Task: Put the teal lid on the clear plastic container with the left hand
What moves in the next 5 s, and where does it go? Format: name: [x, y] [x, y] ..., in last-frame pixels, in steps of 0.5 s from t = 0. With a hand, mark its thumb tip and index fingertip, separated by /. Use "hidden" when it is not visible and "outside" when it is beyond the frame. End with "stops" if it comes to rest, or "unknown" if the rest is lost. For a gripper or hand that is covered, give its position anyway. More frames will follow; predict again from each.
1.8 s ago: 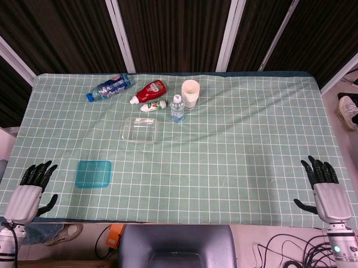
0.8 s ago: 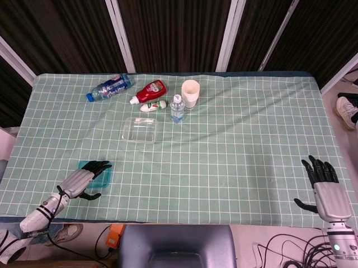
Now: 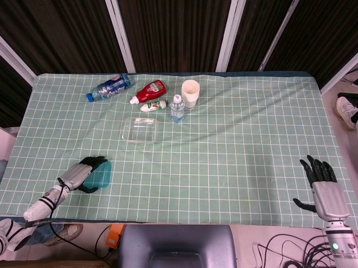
teal lid: [93, 174] [93, 174] [92, 174] [90, 174] [94, 164] [109, 150] [128, 135] [137, 132] stops
left robot hand: [98, 188]/[107, 160] [98, 188]/[106, 161] [97, 188]/[105, 161] [96, 188]/[104, 159] [98, 180]/[106, 154] [113, 165]/[121, 141] [131, 149]/[139, 127] [140, 145]/[149, 125] [143, 144]/[151, 124] stops
right robot hand: [293, 199]/[300, 160] [293, 199]/[301, 160] [293, 199]/[300, 160] [293, 199]/[300, 160] [292, 200]/[298, 161] [294, 198]/[302, 159] [298, 197]/[308, 157] [299, 196]/[309, 156] stops

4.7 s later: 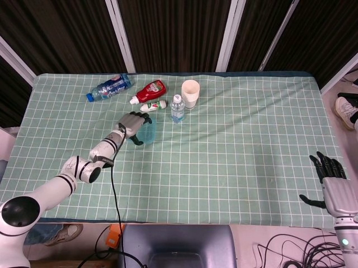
left robot hand: [143, 142]/[151, 123] [142, 142]/[150, 122] [140, 142]/[148, 123] [140, 143]/[147, 123] [140, 143]/[148, 120] [138, 143]/[147, 118] [137, 144]/[147, 118] [138, 144]/[149, 116] [139, 150]/[151, 122] stops

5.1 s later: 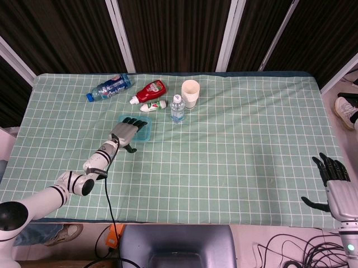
left robot hand: [136, 150]/[147, 123] [136, 150]/[147, 123] [139, 150]/[150, 123] [140, 152]/[152, 124] [132, 155]/[145, 128] [124, 155]/[135, 127] stops

